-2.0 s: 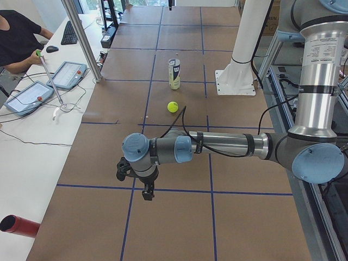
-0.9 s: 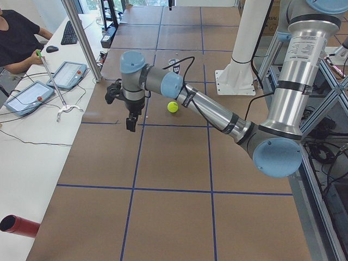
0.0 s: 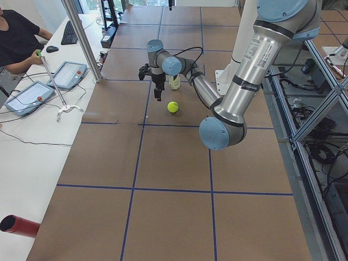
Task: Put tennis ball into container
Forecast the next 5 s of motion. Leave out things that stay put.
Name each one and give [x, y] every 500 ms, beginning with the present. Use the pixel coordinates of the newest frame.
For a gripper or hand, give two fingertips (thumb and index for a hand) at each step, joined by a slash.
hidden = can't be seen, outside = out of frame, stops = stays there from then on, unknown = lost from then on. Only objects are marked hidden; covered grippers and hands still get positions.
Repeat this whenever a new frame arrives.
yellow tennis ball: [173, 107] [173, 107] [173, 107] [173, 107] [173, 107] [173, 107] [173, 96] [173, 76] [174, 55] stops
black robot gripper: [159, 101]/[159, 97] [164, 105]/[164, 100] [169, 108]/[169, 104] [174, 111]/[173, 107] [174, 111]/[173, 106] [174, 110]/[173, 105] [174, 100]/[173, 95] [175, 79]/[174, 74] [177, 58]/[176, 54] [176, 58]/[175, 54] [174, 59]/[173, 55]

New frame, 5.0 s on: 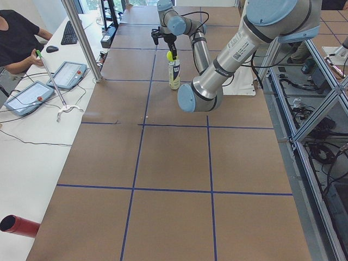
yellow tennis ball: [172, 56] [173, 59] [173, 62] [174, 65] stops
black robot gripper: [175, 59]/[173, 55] [167, 62]/[167, 58] [160, 65]/[160, 61] [153, 69]/[153, 65] [149, 116]/[150, 111] [145, 162]/[146, 158] [141, 205]/[143, 200] [142, 195]/[143, 190] [143, 191]/[144, 186] stops
human hand: [35, 49]/[41, 58] [26, 39]/[28, 44] [16, 28]/[16, 30] [8, 17]/[4, 16] [8, 17]/[5, 16] [8, 17]/[6, 15] [8, 17]/[7, 15] [7, 16]/[7, 13] [9, 16]/[11, 15] [12, 17]/[16, 18] [15, 19]/[21, 22]

